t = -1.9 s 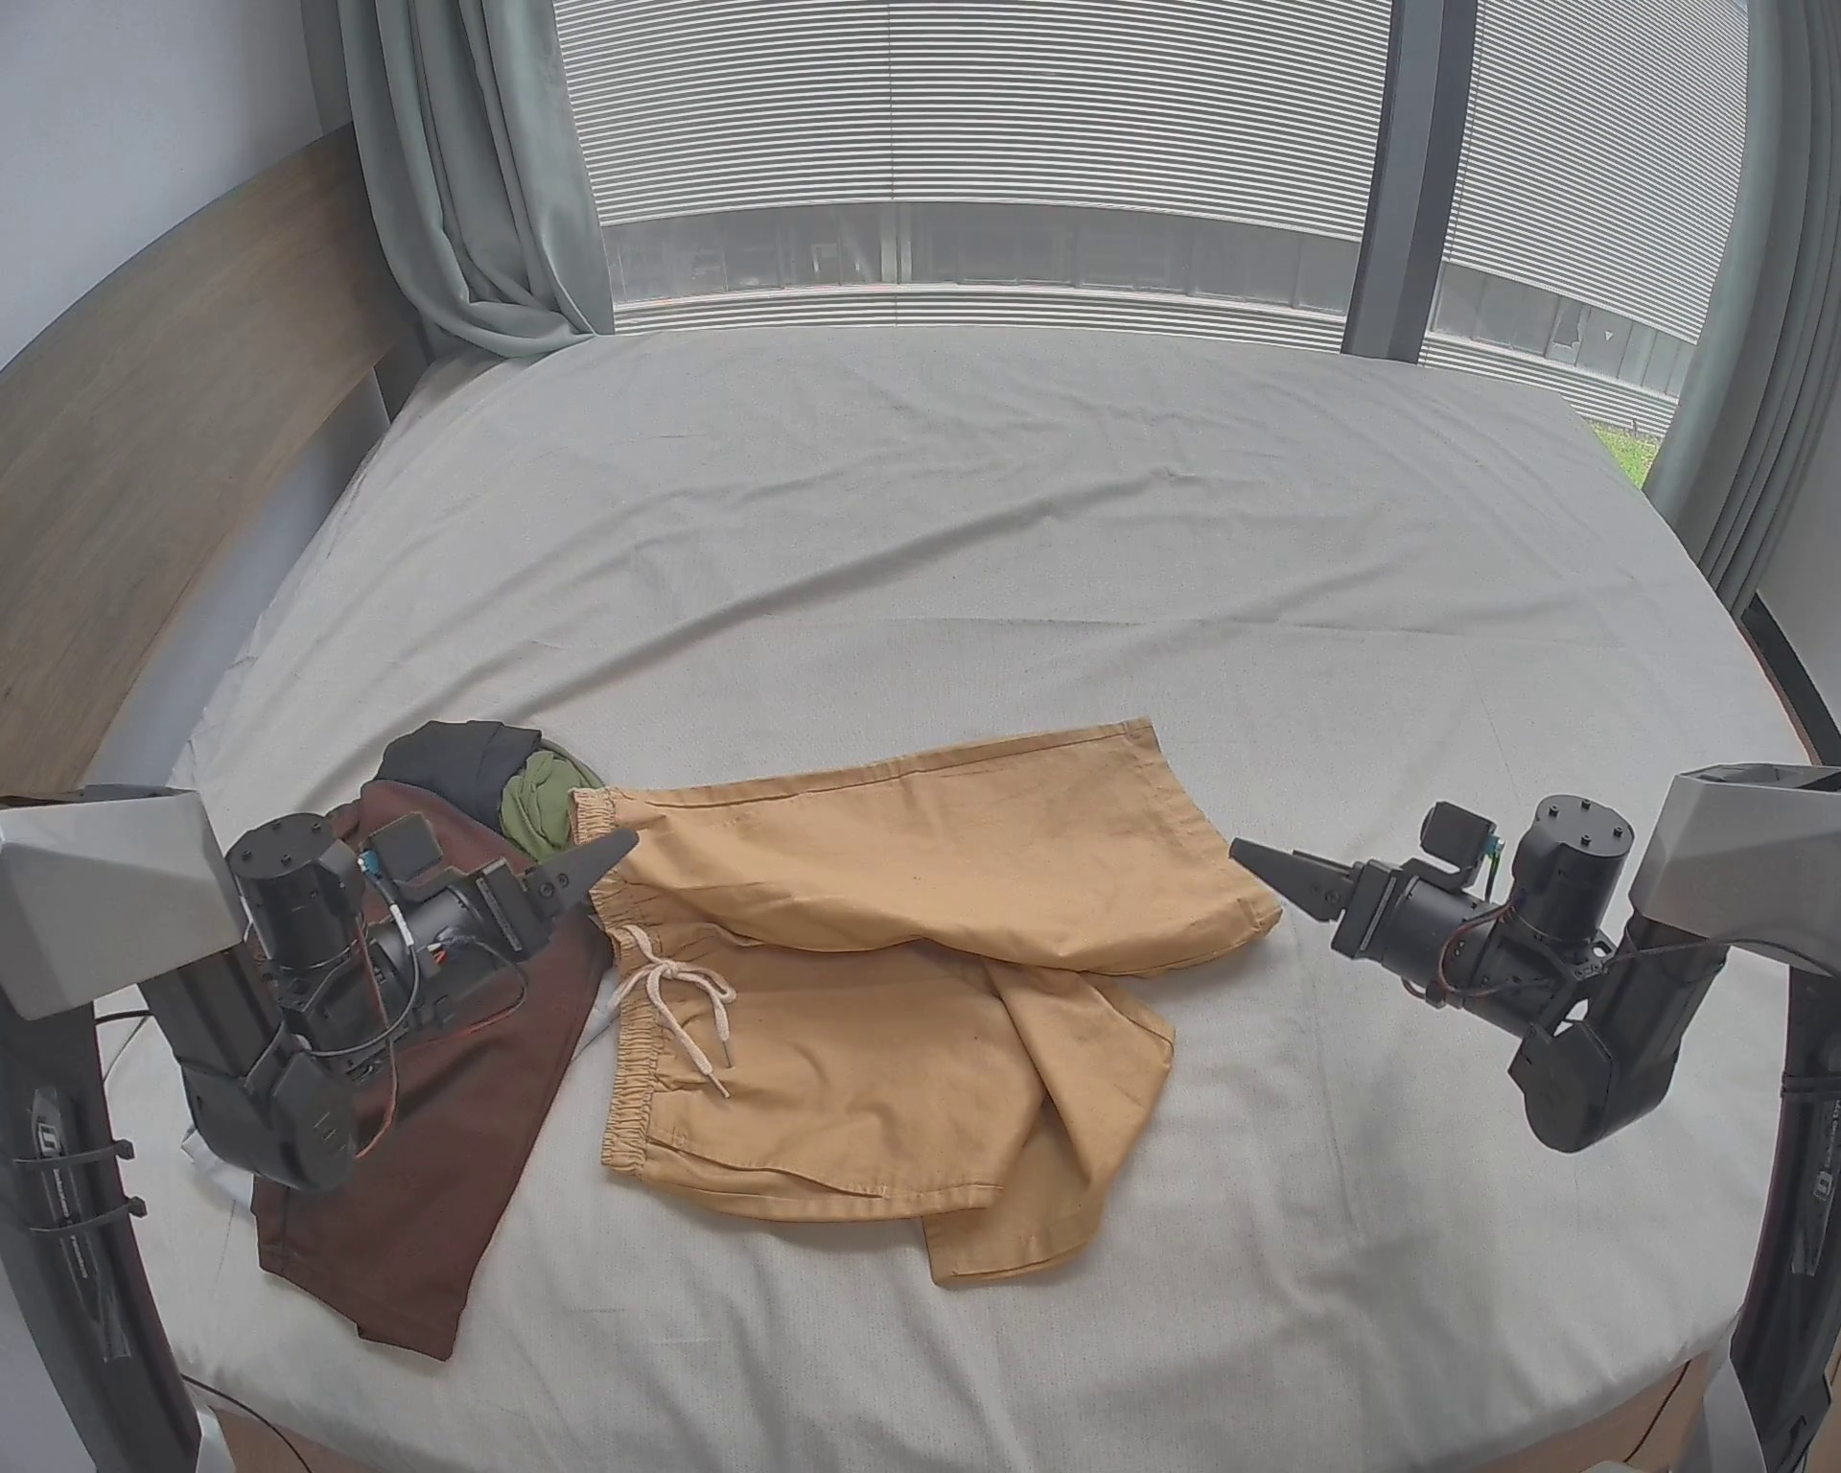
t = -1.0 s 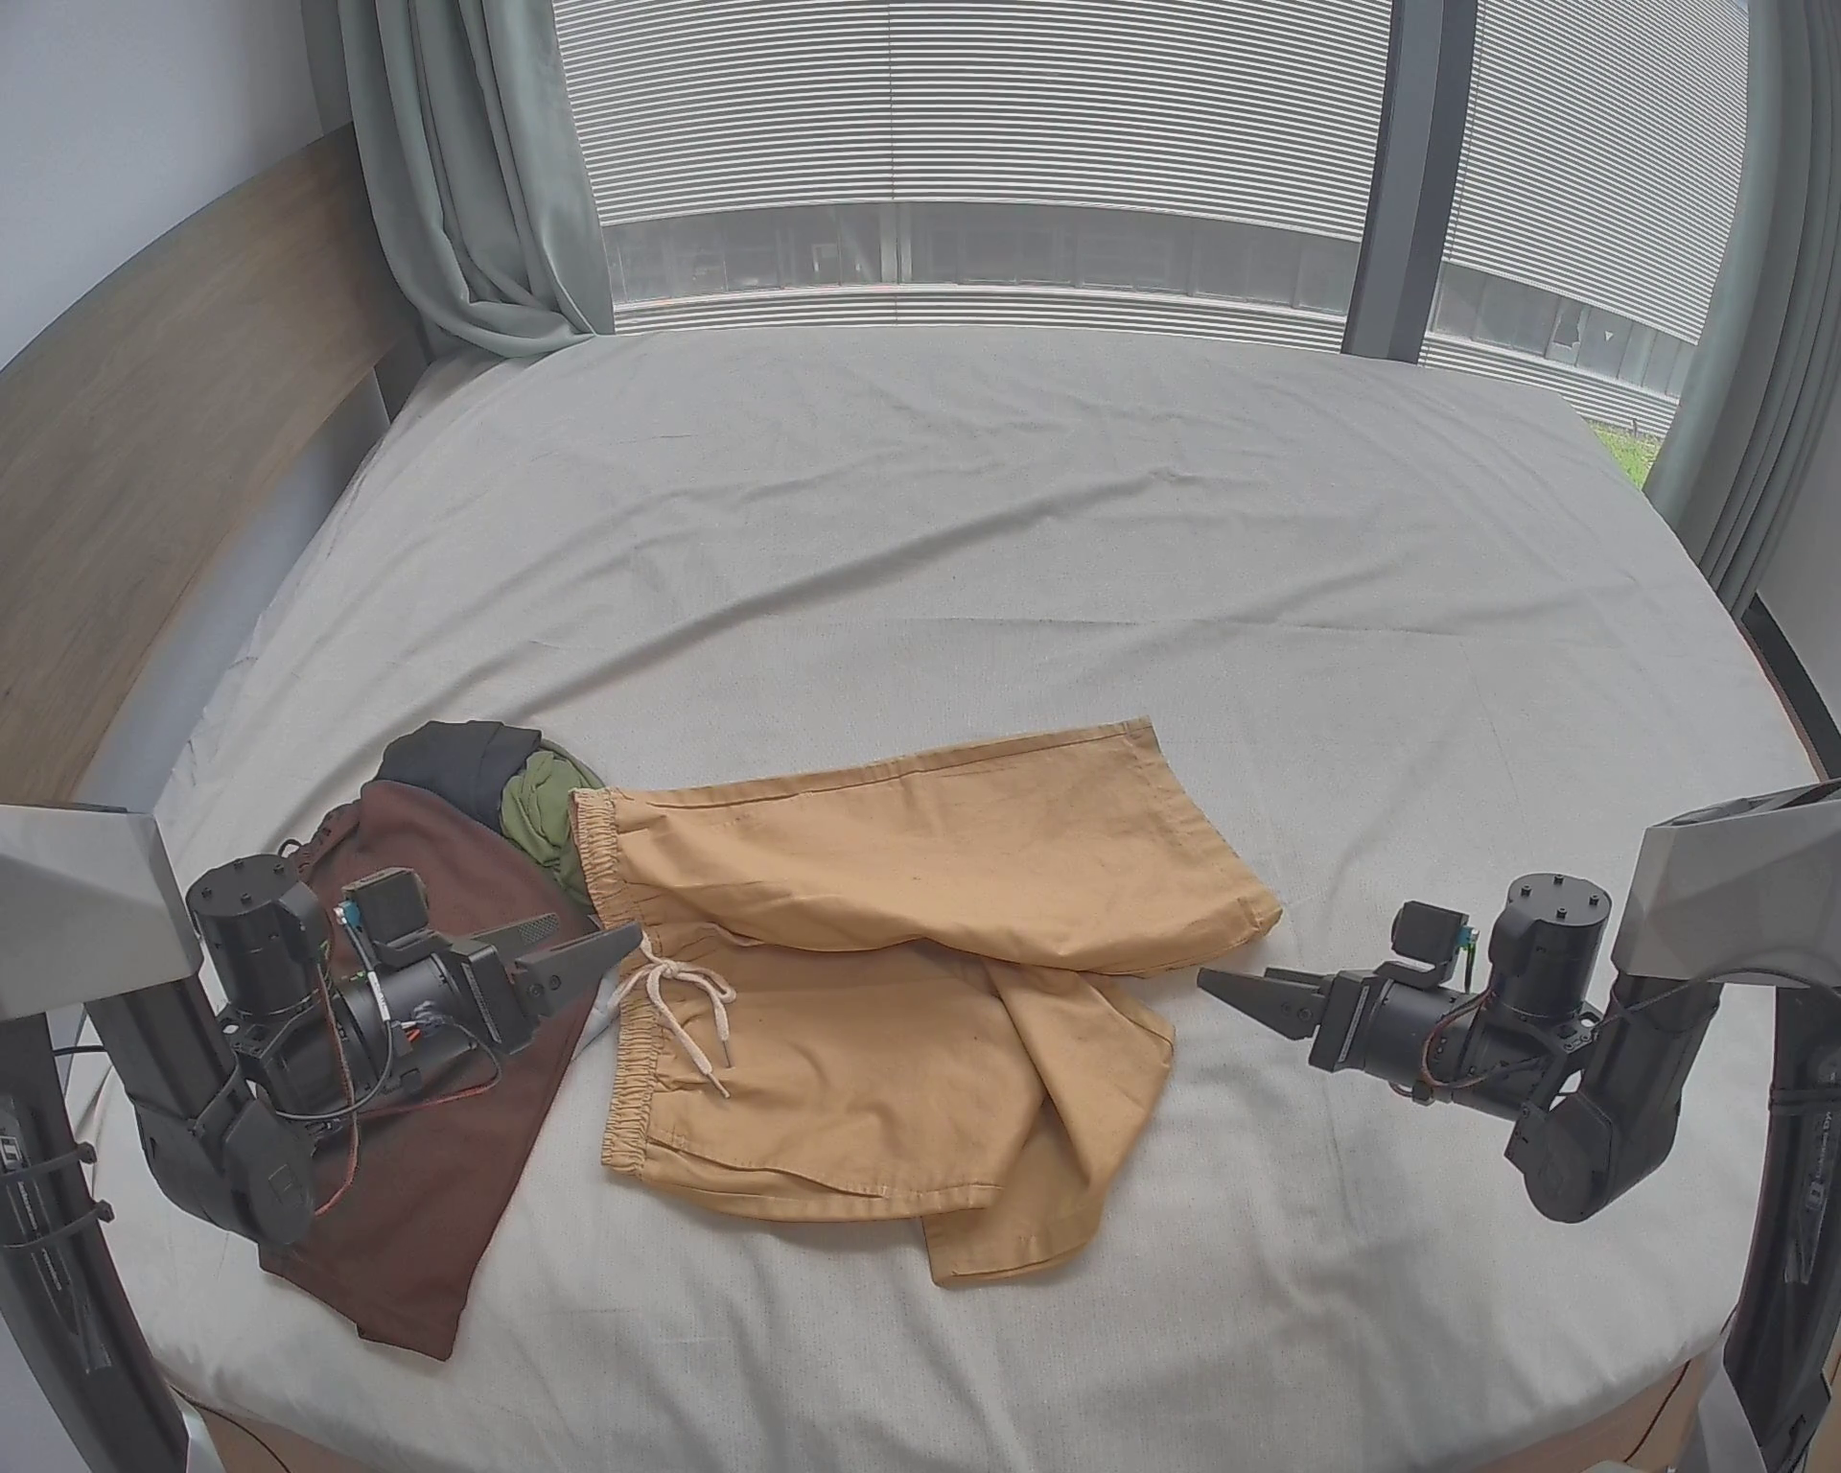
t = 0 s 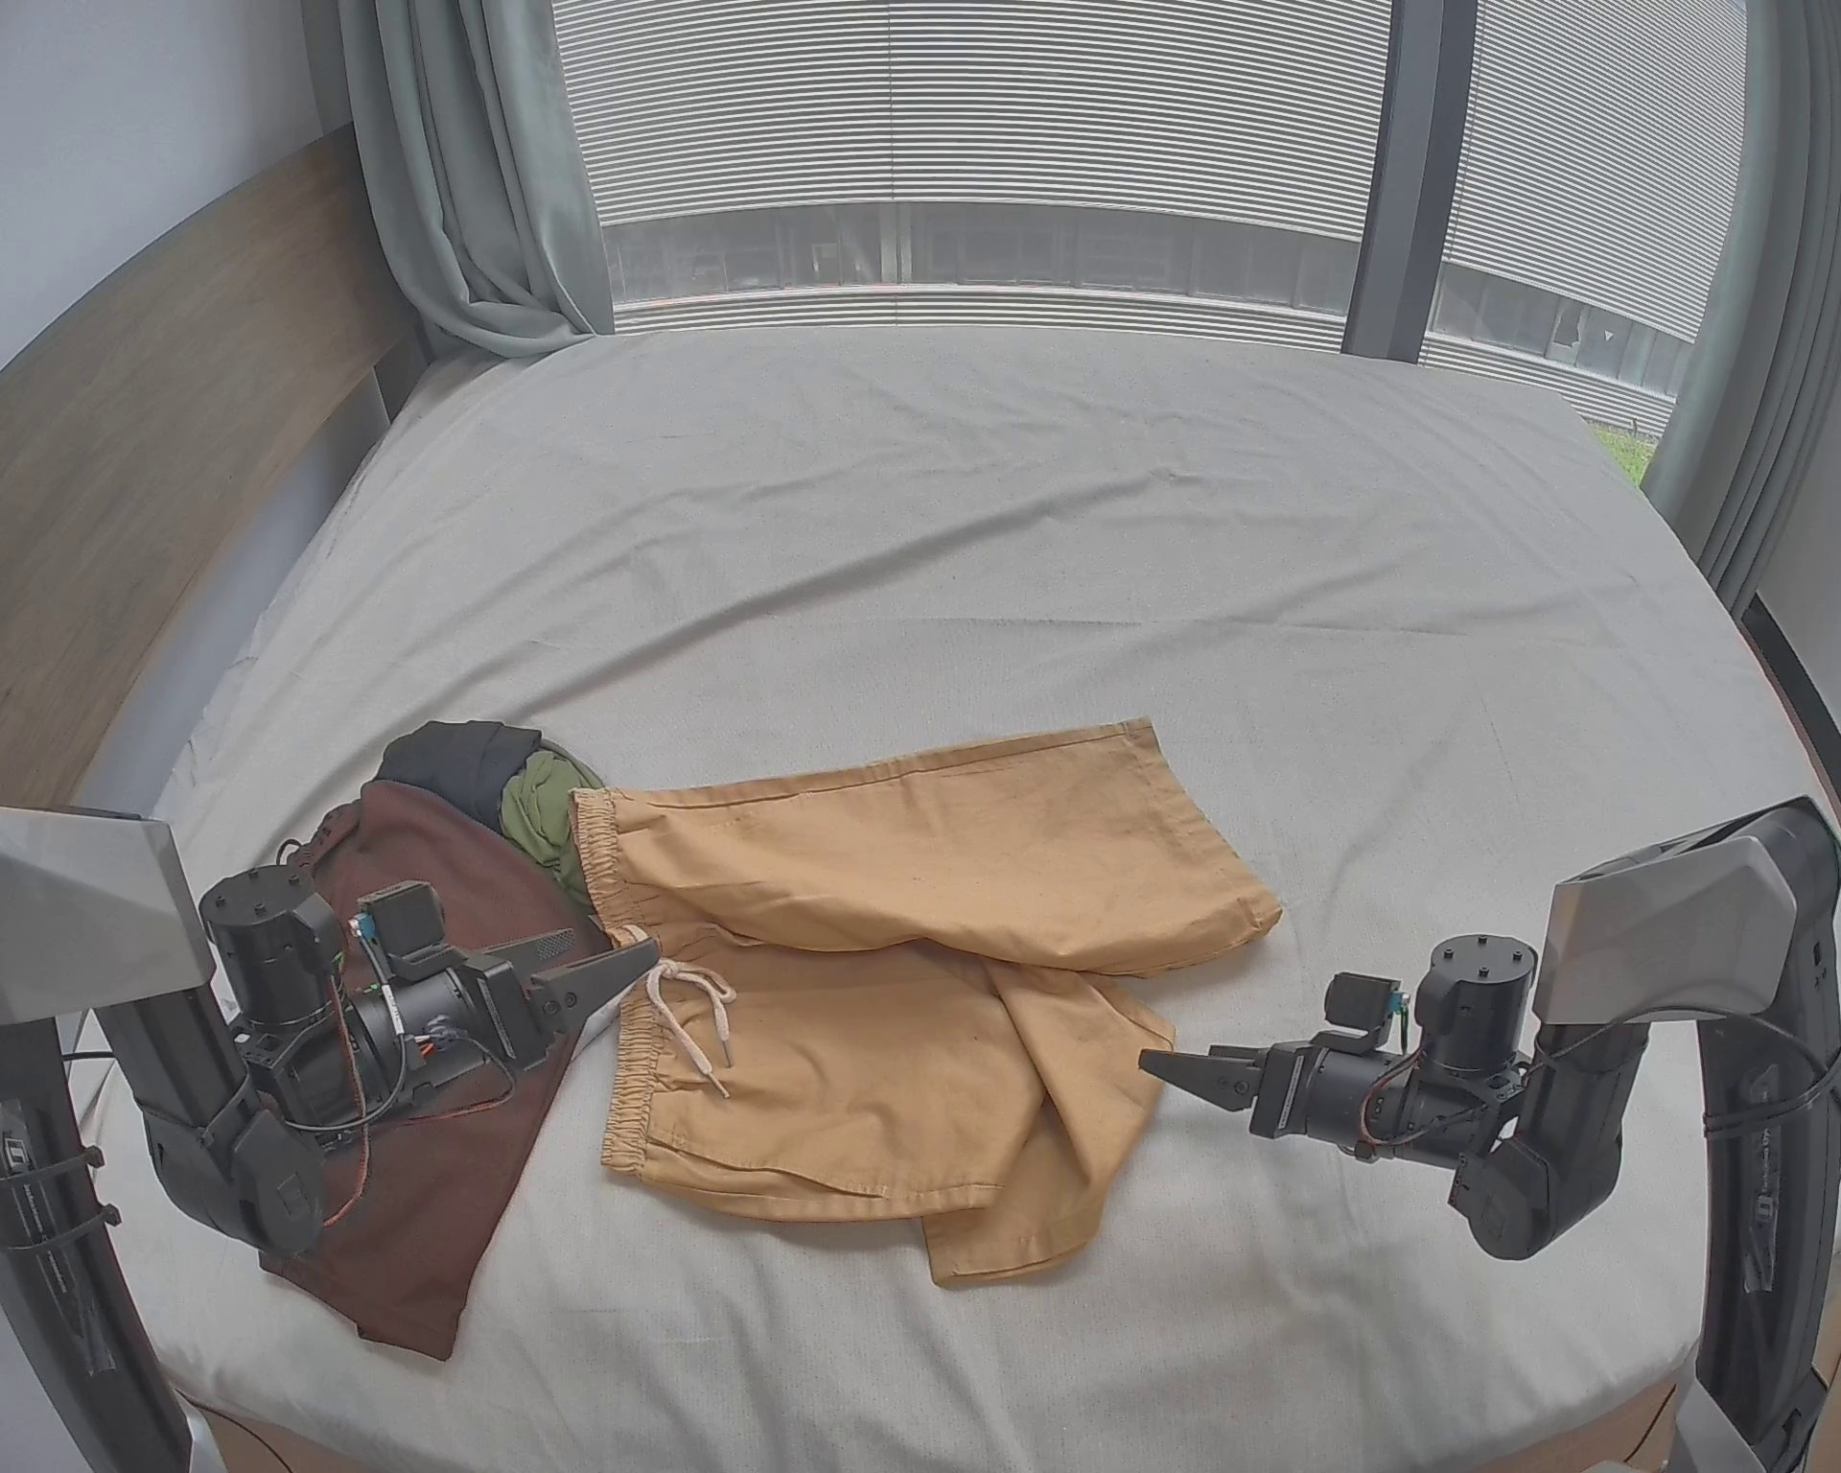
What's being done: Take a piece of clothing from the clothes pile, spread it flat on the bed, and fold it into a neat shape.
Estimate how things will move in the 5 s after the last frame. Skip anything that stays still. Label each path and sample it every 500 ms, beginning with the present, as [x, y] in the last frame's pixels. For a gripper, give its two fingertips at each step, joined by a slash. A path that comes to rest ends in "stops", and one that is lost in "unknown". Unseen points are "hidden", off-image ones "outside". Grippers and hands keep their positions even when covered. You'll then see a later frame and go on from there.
robot's right gripper: [1144, 1052]/[1212, 1047] [1130, 1056]/[1201, 1058] [1125, 1049]/[1149, 1051] [1167, 999]/[1170, 999] [1177, 988]/[1181, 989] [1160, 985]/[1204, 991] [1112, 1119]/[1192, 1120] [1063, 1114]/[1139, 1125] [1056, 1129]/[1131, 1144] [1078, 1053]/[1146, 1080] [1180, 964]/[1239, 995]

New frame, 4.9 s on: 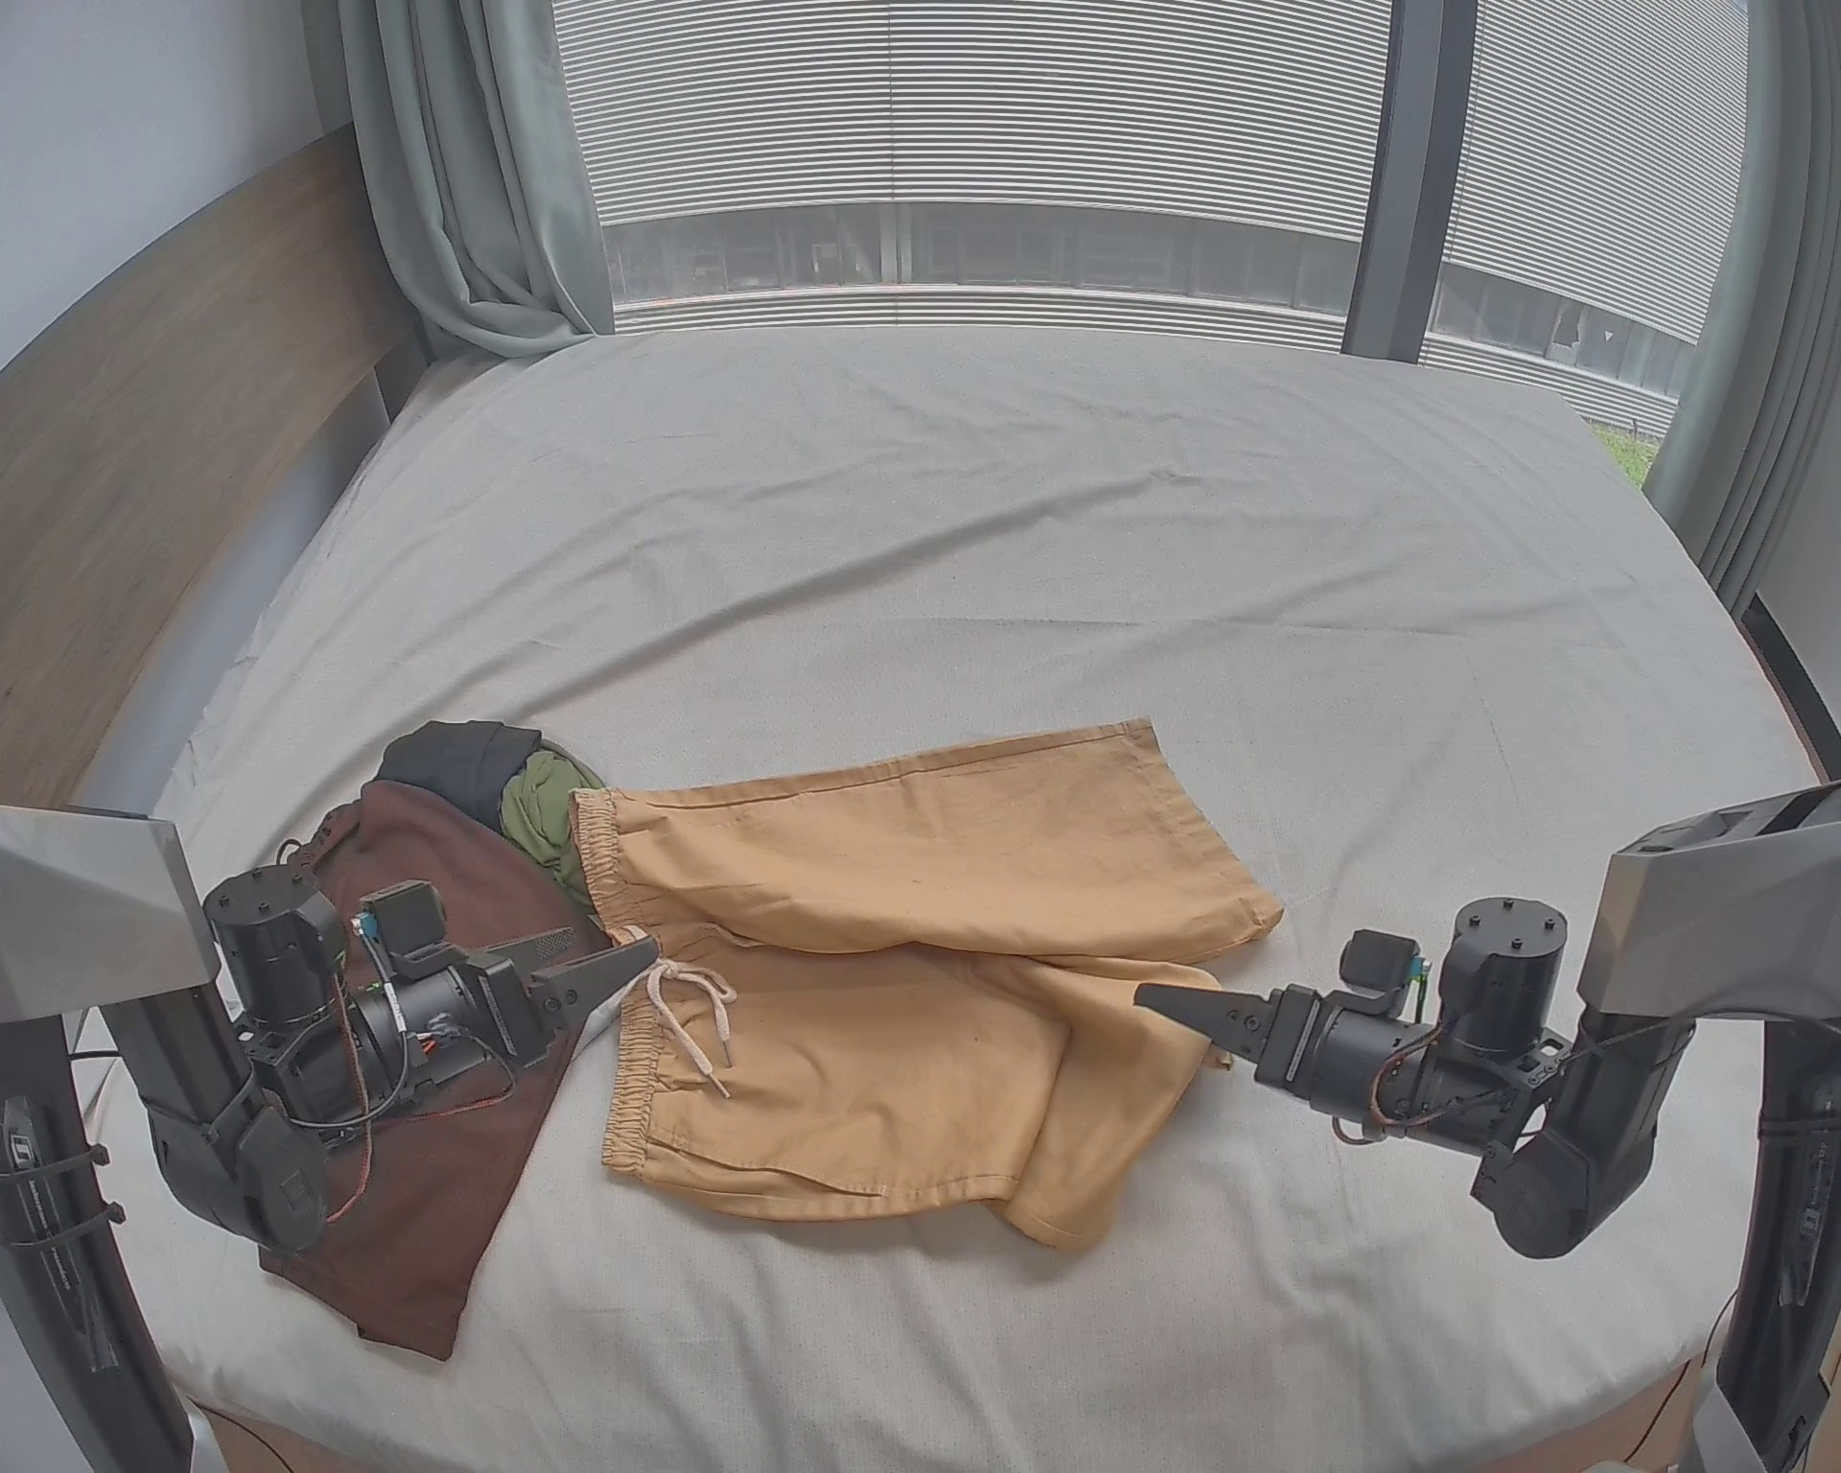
robot's left gripper: [570, 932]/[649, 945] [571, 934]/[650, 947] [573, 935]/[652, 948] [573, 935]/[652, 948] [573, 934]/[652, 947] [573, 934]/[652, 948] [572, 933]/[651, 946] [570, 931]/[649, 944] [570, 931]/[648, 944] [569, 936]/[648, 949] [552, 1039]/[629, 1074]
robot's right gripper: [1157, 978]/[1216, 1011] [1248, 931]/[1309, 959] [1232, 1002]/[1296, 1033] [1218, 990]/[1279, 1039] [1229, 996]/[1236, 1003] [1245, 947]/[1248, 950] [1232, 957]/[1297, 1002] [1202, 1123]/[1281, 1124] [1158, 1218]/[1238, 1204] [1204, 1227]/[1209, 1226] [1275, 1225]/[1279, 1224]

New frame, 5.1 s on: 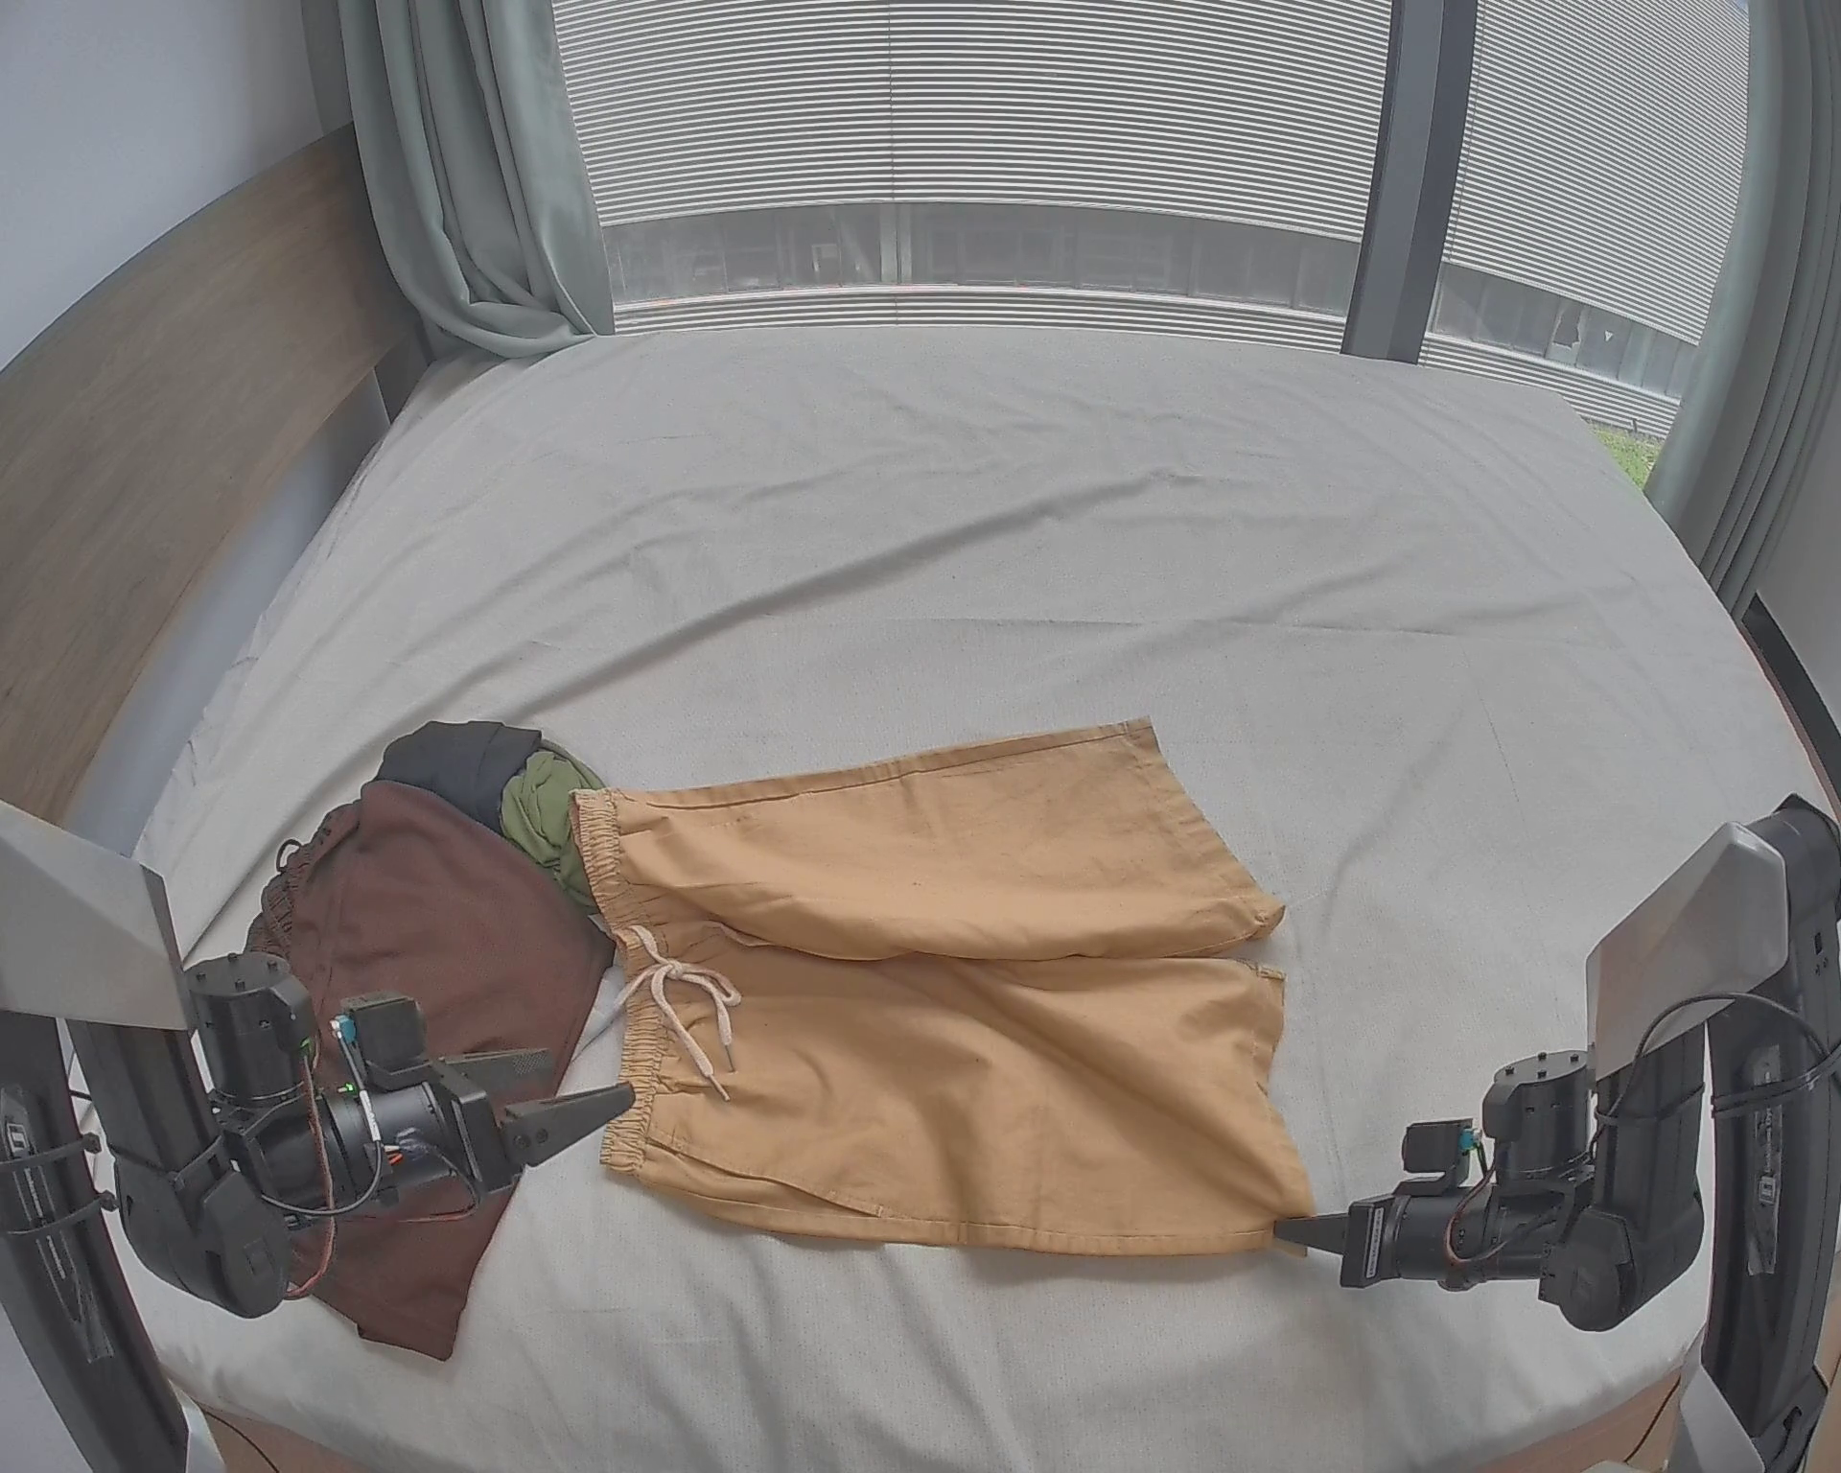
tan drawstring shorts: [946, 998] [948, 1000] [949, 1001] [949, 1001] [949, 1001] [949, 1001] [948, 1004] [947, 1010] [944, 1024] [941, 1044] [941, 1054]
robot's left gripper: [547, 1060]/[623, 1099] [551, 1109]/[626, 1141] [565, 1147]/[640, 1173] [579, 1155]/[656, 1173] [605, 1140]/[683, 1145] [642, 1138]/[653, 1139] [623, 1145]/[628, 1146] [621, 1145]/[626, 1145] [593, 1169]/[597, 1169] [581, 1213]/[585, 1215] [574, 1237]/[578, 1239]
robot's right gripper: [1285, 1222]/[1289, 1221] [1288, 1218]/[1306, 1215] [1255, 1224]/[1332, 1208] [1254, 1219]/[1331, 1202] [1255, 1214]/[1332, 1197] [1254, 1213]/[1332, 1197] [1241, 1224]/[1318, 1205] [1281, 1236]/[1286, 1235] [1290, 1257]/[1294, 1255] [1299, 1272]/[1303, 1270] [1304, 1270]/[1309, 1268]

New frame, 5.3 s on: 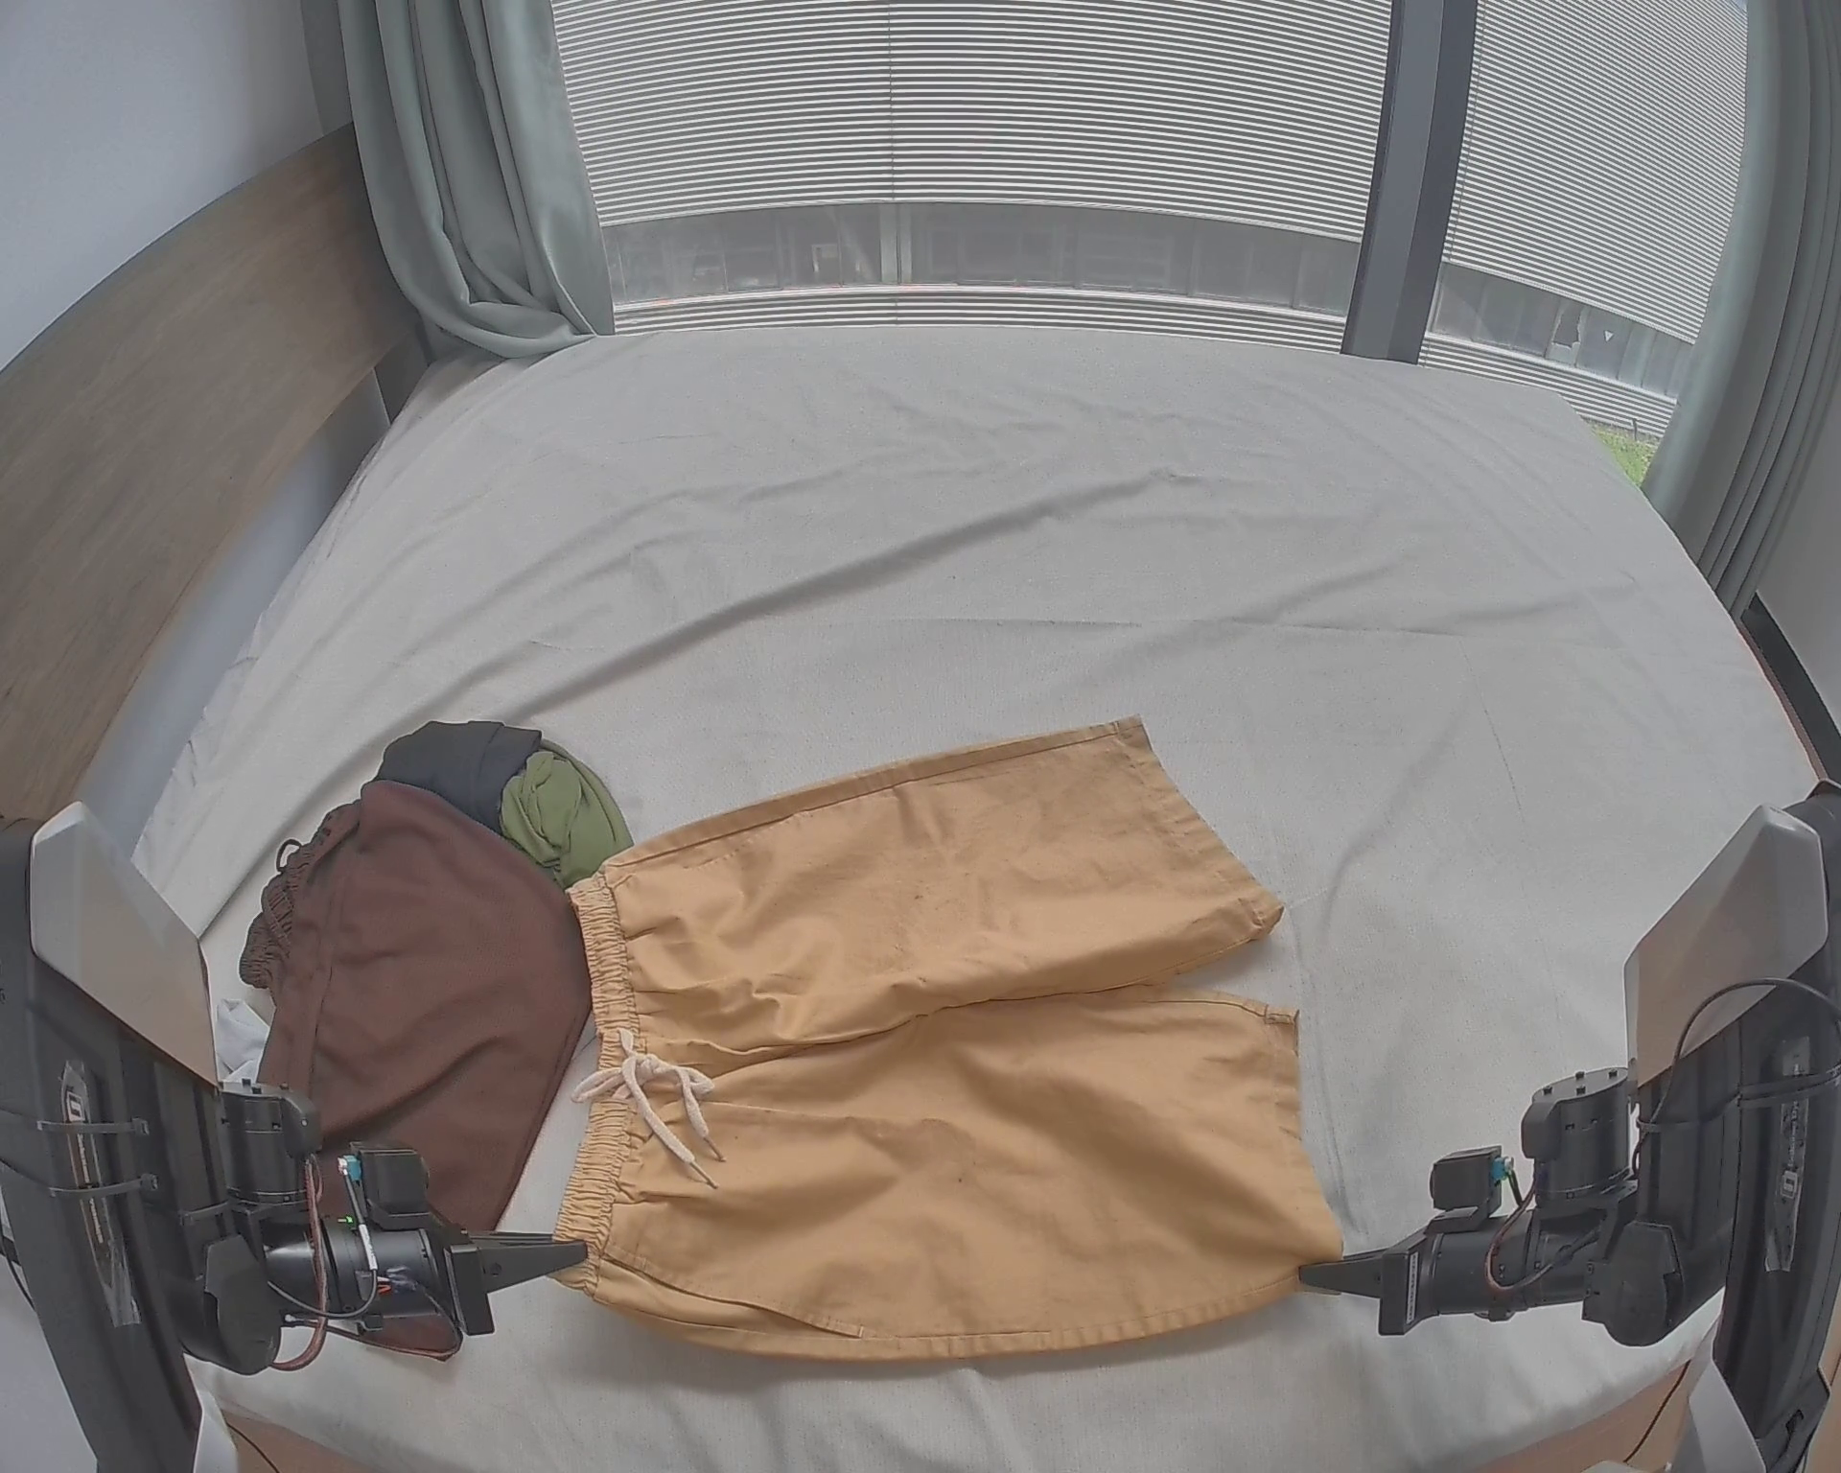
tan drawstring shorts: [941, 1056] [944, 1047] [946, 1017] [941, 976] [939, 944] [940, 921] [943, 906] [946, 897] stops
robot's left gripper: [576, 1246]/[580, 1249] [574, 1186]/[578, 1188] [560, 1094]/[564, 1096] [549, 1048]/[553, 1049] [541, 1006]/[545, 1006] [536, 987]/[539, 987] [528, 963]/[532, 962] [533, 951]/[537, 950] [529, 934]/[533, 932] [558, 899]/[562, 896] [572, 888]/[576, 886]
robot's right gripper: [1306, 1266]/[1310, 1264] [1312, 1210]/[1316, 1207] [1313, 1131]/[1317, 1129] [1317, 1030]/[1320, 1029] [1315, 917]/[1318, 916] [1294, 834]/[1298, 834] [1285, 741]/[1289, 741] [1265, 691]/[1268, 693] [1241, 665]/[1245, 666] [1203, 675]/[1207, 676] [1189, 670]/[1193, 672]

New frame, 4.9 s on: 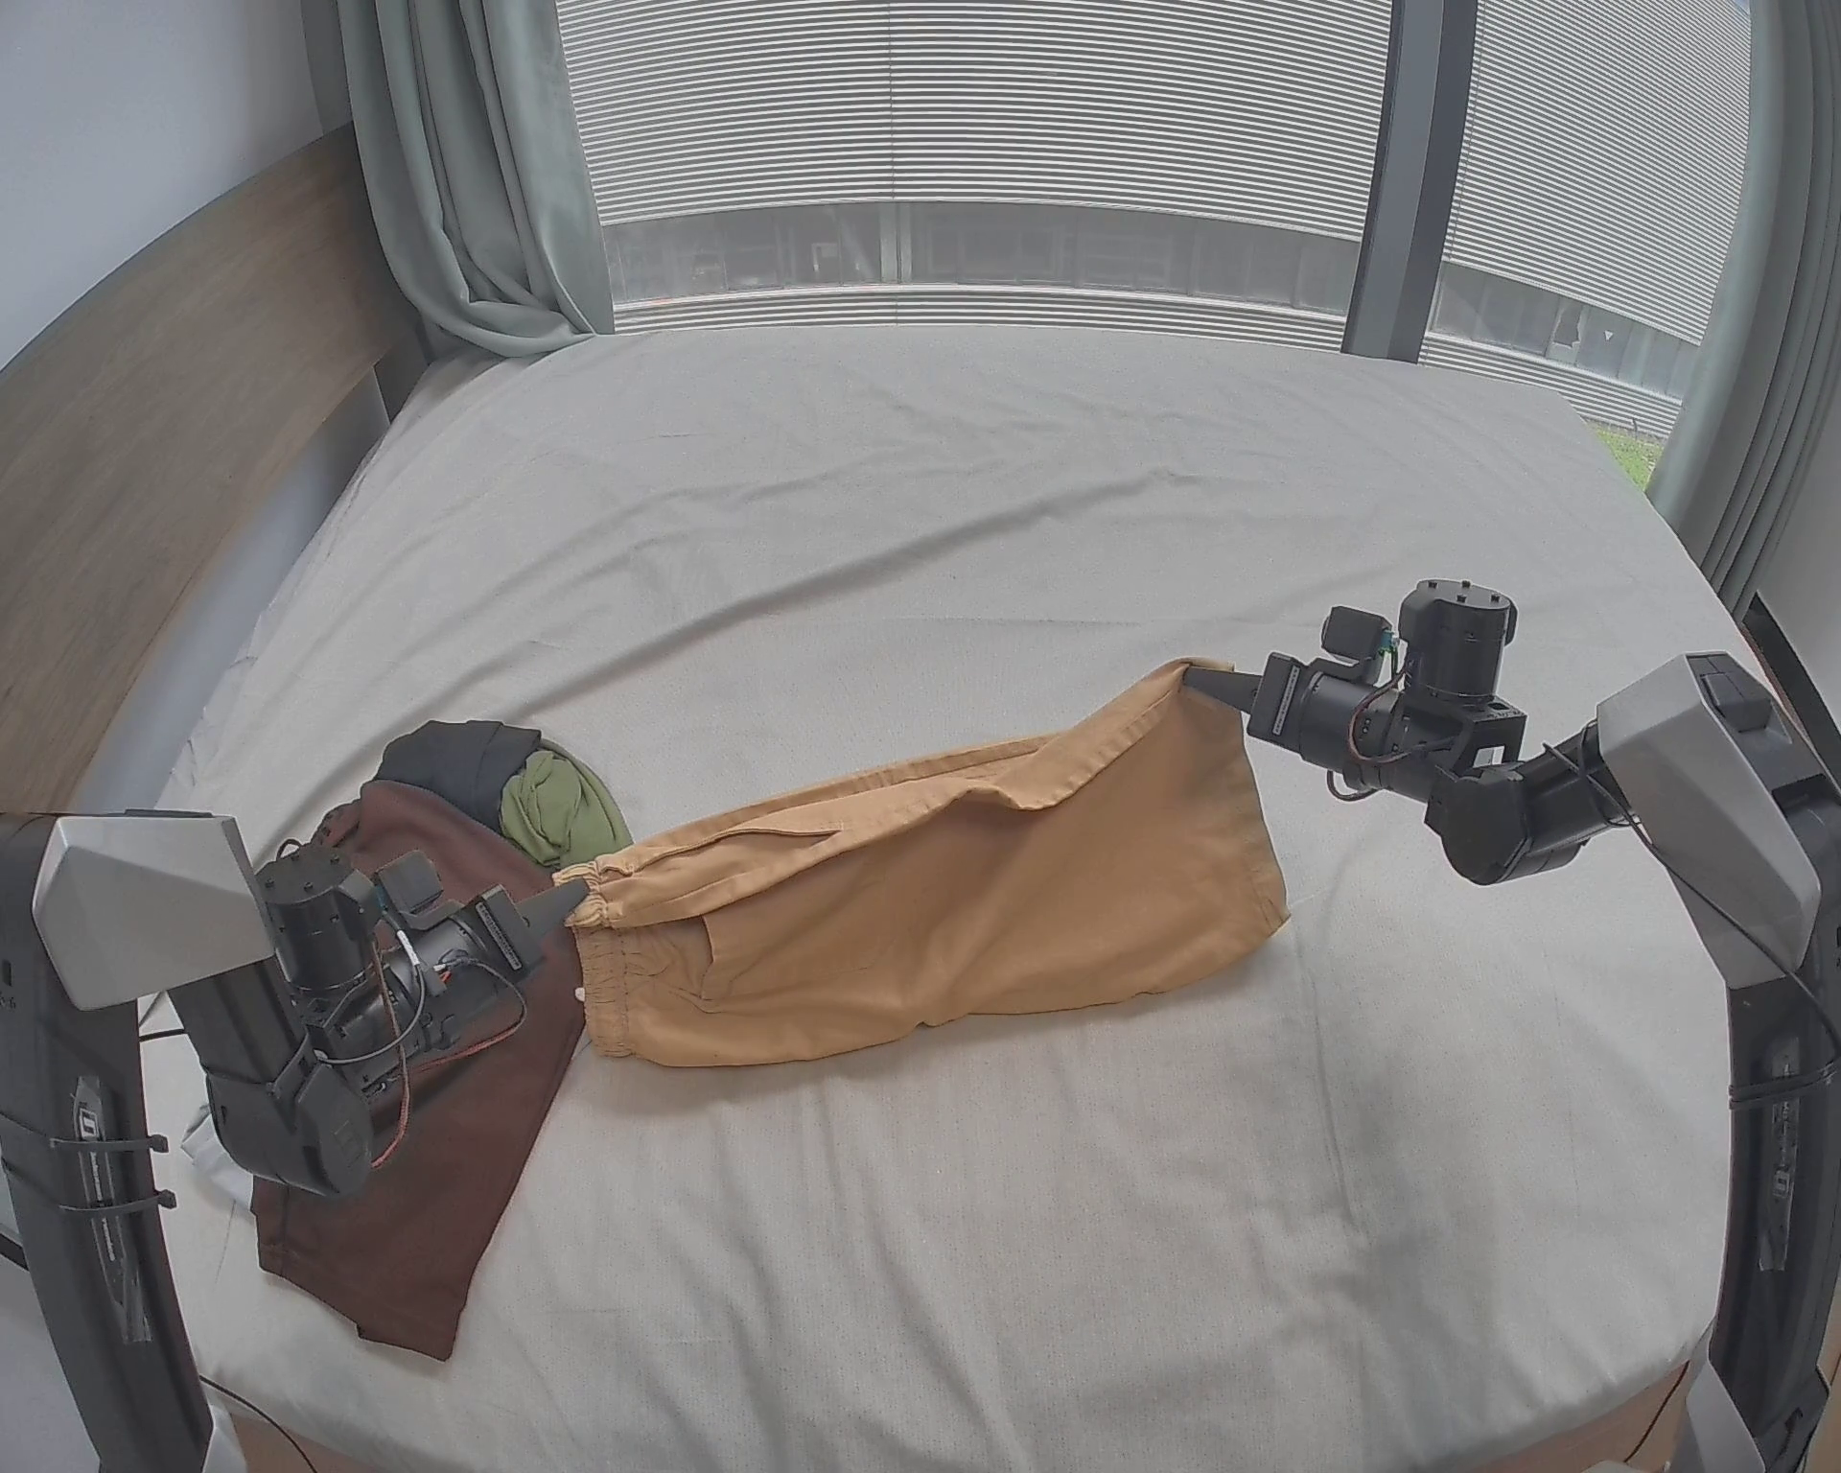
robot's left gripper: [574, 887]/[577, 884] [547, 903]/[593, 872] [497, 911]/[557, 865] [419, 933]/[465, 883] [408, 963]/[451, 918] [388, 986]/[438, 957] stops
robot's right gripper: [1192, 670]/[1195, 671] [1162, 662]/[1198, 676] [1148, 695]/[1217, 720] [1160, 762]/[1229, 784] [1172, 897]/[1246, 916] [1182, 974]/[1256, 993] [1175, 978]/[1250, 998] [1158, 968]/[1233, 990] [1121, 936]/[1194, 965] [1067, 914]/[1140, 949] [1067, 914]/[1140, 949]

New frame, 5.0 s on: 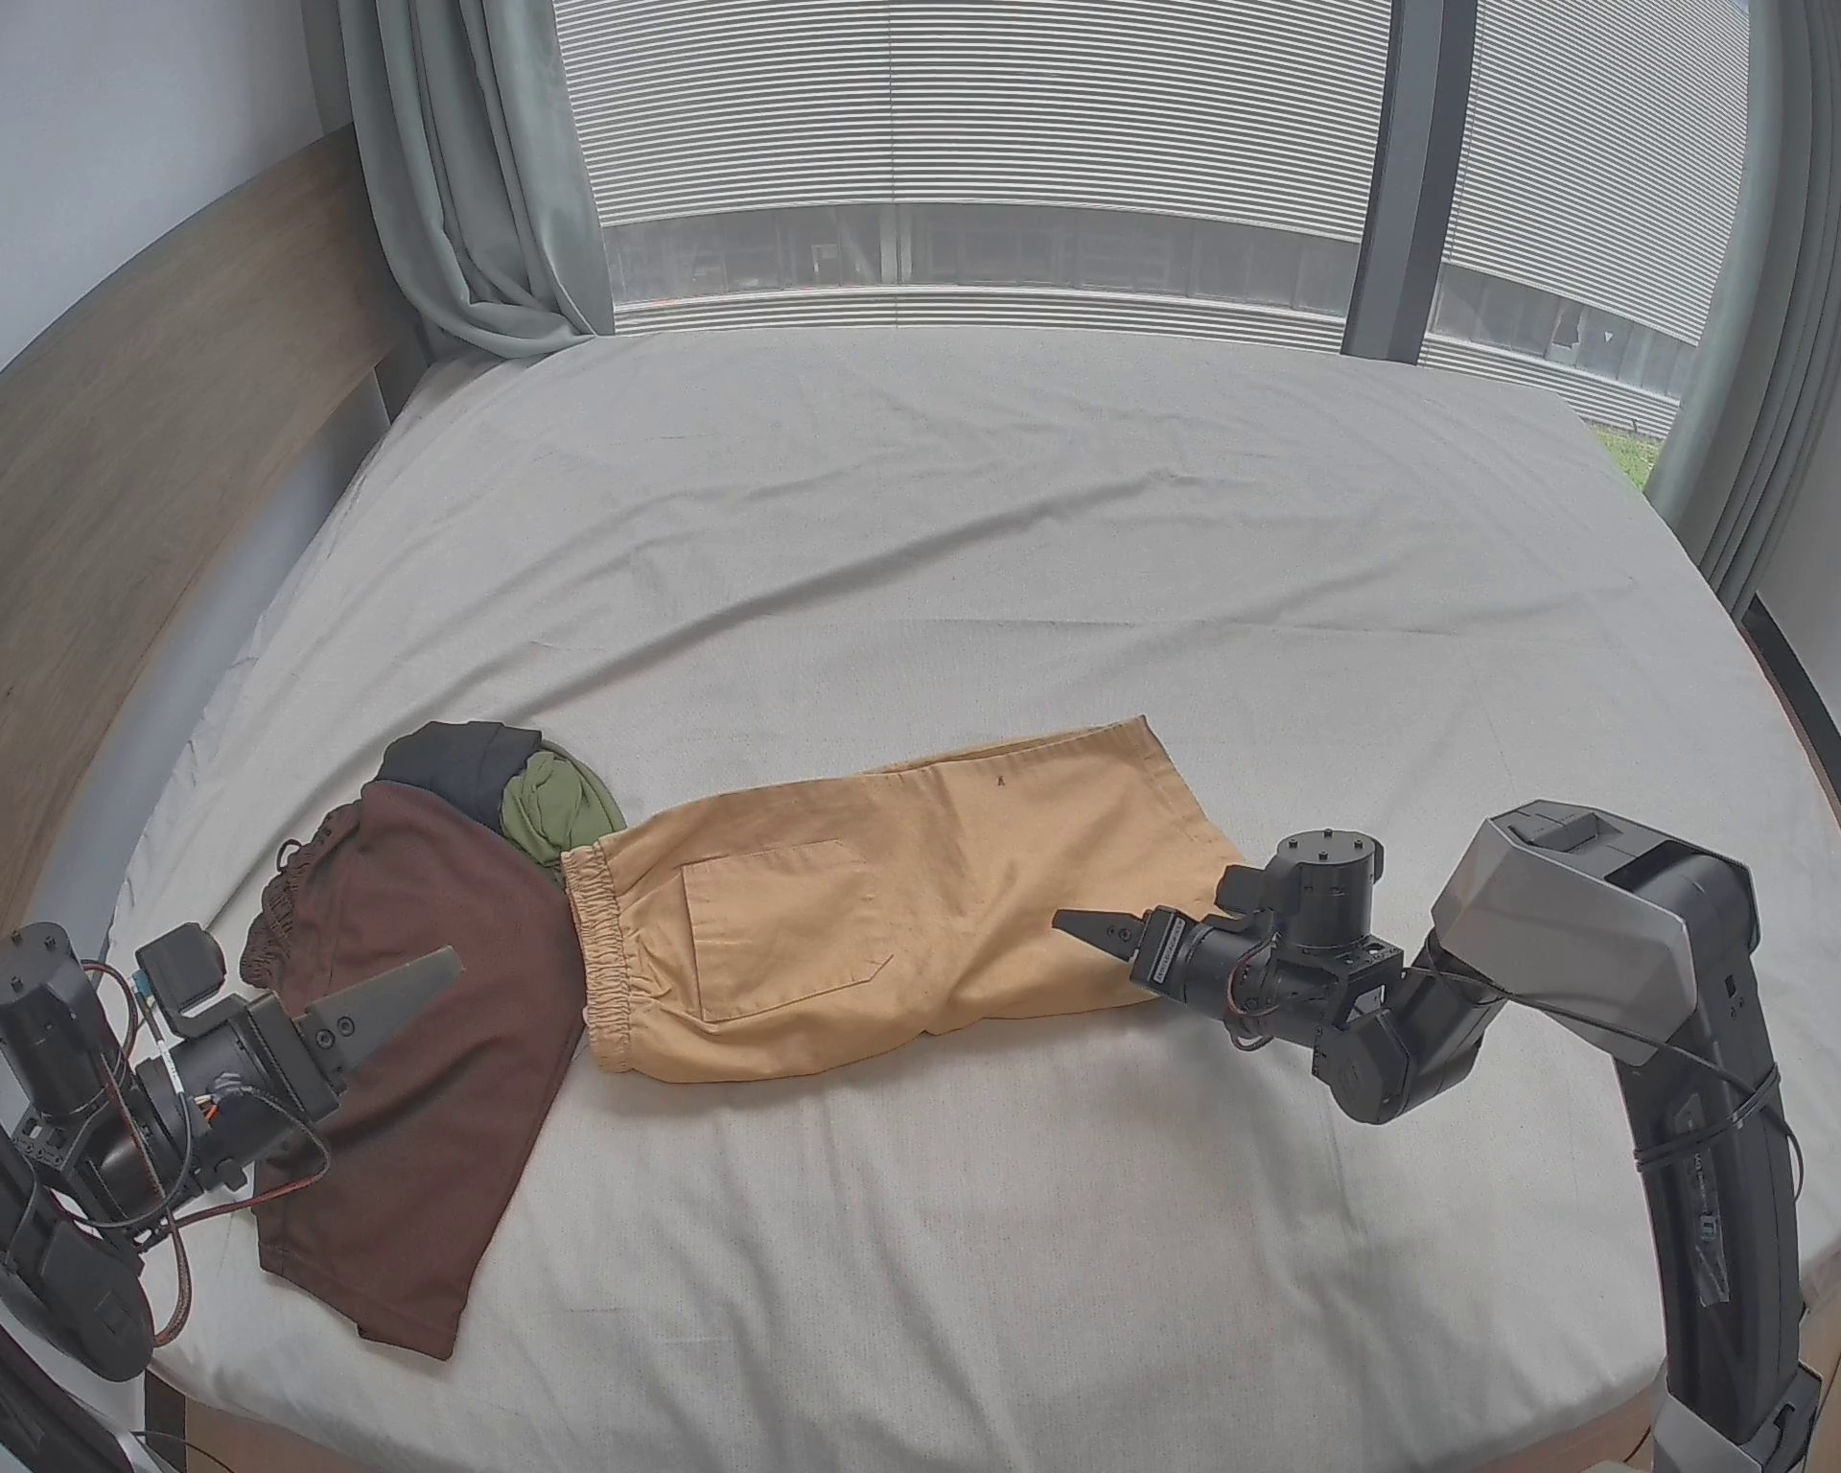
tan drawstring shorts: [926, 903] [929, 909] [961, 943] [994, 981] [1033, 1037] [1056, 1072] stops
robot's left gripper: [397, 981]/[446, 959] [398, 982]/[447, 960] [404, 986]/[452, 967] [411, 990]/[463, 980] [431, 996]/[486, 995] [486, 1035]/[544, 1060] [521, 1078]/[586, 1124] [538, 1085]/[600, 1116] [553, 1086]/[612, 1102] [607, 1112]/[668, 1124] [636, 1137]/[696, 1144]
robot's right gripper: [1067, 914]/[1140, 949] [1109, 949]/[1113, 951] [1144, 982]/[1149, 983] [1216, 1069]/[1221, 1070] [1275, 1146]/[1281, 1146] [1249, 1179]/[1333, 1180] [1235, 1280]/[1329, 1259] [1183, 1261]/[1269, 1222] [1242, 1111]/[1311, 1094] [1272, 1092]/[1336, 1081] [1268, 1096]/[1332, 1084]

